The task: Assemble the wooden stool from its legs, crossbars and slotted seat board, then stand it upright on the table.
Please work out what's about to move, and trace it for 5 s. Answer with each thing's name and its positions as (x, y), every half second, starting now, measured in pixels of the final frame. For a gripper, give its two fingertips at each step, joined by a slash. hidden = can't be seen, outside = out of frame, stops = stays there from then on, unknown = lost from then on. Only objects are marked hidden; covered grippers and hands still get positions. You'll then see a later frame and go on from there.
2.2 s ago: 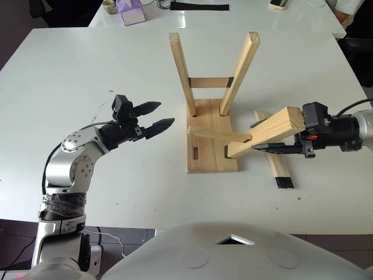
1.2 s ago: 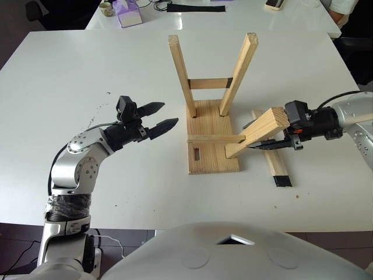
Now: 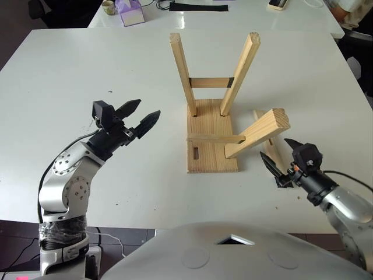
wooden leg with black tip: (273, 149) (273, 148) (279, 129) (295, 72) (268, 29) (241, 10) (225, 18) (222, 17) (221, 16) (215, 17) (191, 27)
left gripper: (141, 100)/(160, 110) (131, 88)/(152, 95) (104, 68)/(130, 69) (96, 52)/(125, 54) (145, 24)/(172, 37) (181, 11)/(207, 36) (190, 17)/(216, 48) (188, 15)/(211, 42) (190, 9)/(214, 32) (204, 2)/(227, 27) (223, 2)/(234, 33)
right gripper: (284, 139)/(260, 152) (288, 156)/(269, 162) (292, 142)/(276, 144) (310, 93)/(290, 96) (289, 35)/(269, 54) (273, 11)/(255, 42) (267, 26)/(253, 61) (266, 25)/(251, 61) (268, 27)/(255, 64) (269, 33)/(261, 69) (265, 46)/(261, 83)

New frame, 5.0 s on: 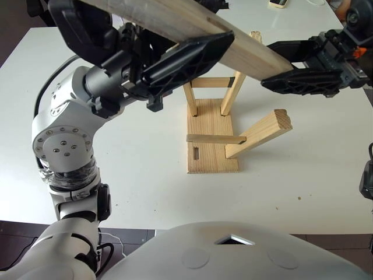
wooden leg with crossbar: (255, 133) (255, 133) (255, 133) (255, 133) (255, 133) (255, 133) (253, 131) (243, 129) (244, 128) (245, 128) (248, 128)
wooden leg with black tip: (191, 27) (179, 29) (175, 12) (106, 45) (116, 101) (145, 129) (159, 136) (155, 126) (154, 118) (155, 120) (161, 131)
left gripper: (223, 2)/(234, 33) (219, 4)/(228, 36) (179, 1)/(197, 7) (124, 33)/(140, 46) (136, 90)/(146, 106) (163, 119)/(169, 137) (174, 127)/(179, 145) (172, 118)/(176, 136) (171, 110)/(174, 129) (173, 113)/(175, 132) (178, 124)/(181, 143)
right gripper: (265, 46)/(261, 83) (261, 48)/(257, 85) (268, 40)/(264, 75) (308, 48)/(303, 71) (315, 58)/(309, 78) (306, 65)/(300, 85) (298, 66)/(292, 87) (295, 67)/(289, 90) (293, 71)/(285, 94) (290, 73)/(283, 96) (289, 73)/(282, 95)

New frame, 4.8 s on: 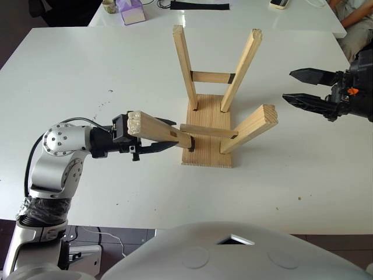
wooden stool seat with legs: (211, 106) (211, 106) (212, 104) (213, 101) (216, 99) (218, 96) (223, 91) (223, 90) (223, 90) (219, 90) (213, 89)
wooden leg with crossbar: (247, 128) (251, 127) (253, 124) (254, 120) (255, 116) (259, 111) (266, 102) (267, 100) (266, 99) (263, 98) (258, 96)
wooden leg with black tip: (159, 131) (164, 132) (169, 129) (174, 121) (181, 117) (188, 114) (199, 107) (202, 106) (203, 106) (201, 106) (196, 107)
left gripper: (177, 123)/(179, 142) (181, 125)/(183, 143) (185, 124)/(187, 142) (190, 118)/(191, 135) (195, 114)/(196, 130) (201, 111)/(202, 127) (210, 104)/(213, 119) (212, 103)/(215, 117) (212, 103)/(216, 117) (209, 103)/(214, 117) (205, 103)/(210, 118)
right gripper: (290, 73)/(282, 96) (289, 72)/(281, 95) (288, 73)/(280, 95) (286, 75)/(279, 97) (284, 74)/(278, 97) (272, 66)/(261, 89) (239, 46)/(216, 69) (248, 35)/(222, 51) (276, 13)/(247, 19) (317, 26)/(287, 28) (331, 66)/(303, 76)

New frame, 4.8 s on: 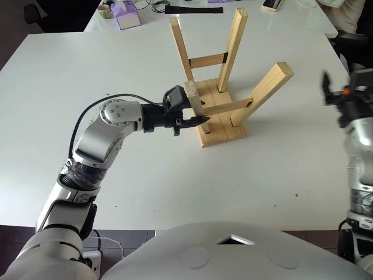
wooden stool seat with legs: (214, 89) (212, 89) (212, 88) (210, 88) (209, 87) (207, 87) (206, 89) (206, 89) (202, 92) (198, 96) (197, 96)
wooden leg with crossbar: (259, 96) (256, 96) (257, 95) (255, 94) (253, 92) (253, 91) (249, 94) (249, 94) (241, 80) (233, 65) (231, 62)
wooden leg with black tip: (197, 107) (196, 107) (198, 107) (195, 106) (195, 106) (195, 106) (190, 108) (190, 108) (211, 104) (233, 101) (237, 100)
left gripper: (205, 103)/(210, 118) (204, 103)/(209, 118) (206, 104)/(211, 118) (204, 103)/(209, 117) (201, 108)/(209, 124) (198, 111)/(210, 132) (183, 110)/(194, 128) (156, 43)/(174, 61) (185, 52)/(204, 70) (215, 61)/(234, 80) (195, 74)/(212, 97)
right gripper: (354, 65)/(325, 71) (297, 67)/(271, 85) (335, 52)/(307, 59) (301, 49)/(274, 61) (289, 47)/(262, 61) (287, 44)/(261, 59) (284, 43)/(258, 58) (330, 19)/(298, 33) (307, 62)/(285, 78) (285, 106)/(271, 123) (282, 116)/(269, 132)

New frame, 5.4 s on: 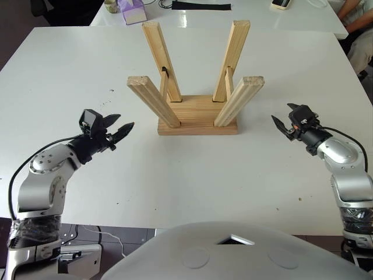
wooden stool seat with legs: (197, 96) (197, 96) (206, 101) (209, 113) (211, 125) (212, 128) stops
wooden leg with crossbar: (231, 62) (231, 62) (237, 69) (237, 87) (238, 101) stops
wooden leg with black tip: (237, 100) (237, 100) (252, 80) (249, 79) (246, 90) (248, 93) (248, 93) (248, 93) (248, 93) (247, 94) (247, 100)
left gripper: (121, 115)/(134, 123) (146, 117)/(157, 128) (147, 117)/(159, 129) (145, 118)/(157, 131) (148, 131)/(157, 147) (144, 140)/(151, 155) (144, 141)/(151, 156) (153, 142)/(161, 158) (162, 144)/(170, 160) (170, 148)/(176, 160) (171, 153)/(176, 163)
right gripper: (287, 104)/(271, 115) (251, 116)/(239, 128) (264, 115)/(252, 130) (274, 111)/(262, 130) (274, 125)/(265, 144) (274, 141)/(267, 157) (271, 144)/(264, 160) (264, 144)/(256, 161) (256, 144)/(248, 162) (251, 148)/(244, 162) (252, 154)/(247, 164)

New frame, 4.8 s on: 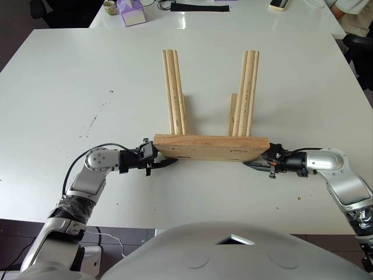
wooden stool seat with legs: (210, 130) (210, 125) (208, 117) (217, 120) (222, 118) (221, 79) (219, 70) (217, 60) (215, 52) stops
wooden leg with crossbar: (238, 105) (241, 92) (245, 73) (266, 85) (265, 84) (240, 75) (234, 73) (240, 67) (245, 63) stops
wooden leg with black tip: (246, 95) (247, 107) (247, 120) (268, 145) (274, 144) (257, 113) (252, 105) (247, 101) (243, 97) stops
left gripper: (174, 150)/(178, 160) (164, 154)/(169, 166) (152, 156)/(158, 171) (147, 158)/(155, 175) (155, 165)/(164, 180) (173, 112)/(181, 119) (176, 138)/(185, 148) (167, 130)/(181, 139) (149, 111)/(169, 117) (136, 102)/(159, 104) (142, 99)/(164, 100)
right gripper: (248, 152)/(242, 163) (262, 153)/(257, 163) (279, 152)/(274, 162) (303, 159)/(300, 175) (282, 168)/(285, 178) (256, 158)/(265, 179) (262, 147)/(259, 162) (276, 127)/(263, 136) (286, 110)/(266, 113) (288, 98)/(264, 99) (286, 90)/(262, 93)

